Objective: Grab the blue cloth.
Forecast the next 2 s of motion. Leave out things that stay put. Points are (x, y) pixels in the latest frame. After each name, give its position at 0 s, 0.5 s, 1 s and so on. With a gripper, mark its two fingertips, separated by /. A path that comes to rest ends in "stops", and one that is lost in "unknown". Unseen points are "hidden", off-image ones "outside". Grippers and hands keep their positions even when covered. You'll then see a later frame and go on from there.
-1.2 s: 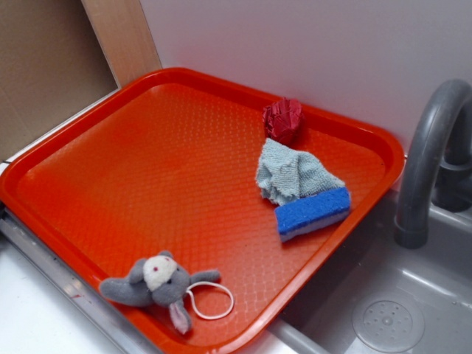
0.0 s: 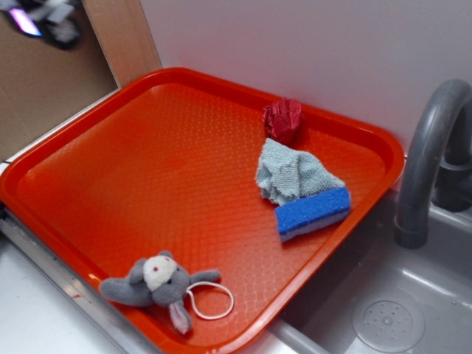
light blue cloth: (294, 174) (294, 174) (296, 174) (301, 175) (307, 176)
robot's right gripper: (42, 37)/(70, 46) (163, 102)/(198, 111) (235, 157)/(268, 169) (278, 178)/(310, 194) (286, 179)/(305, 191)

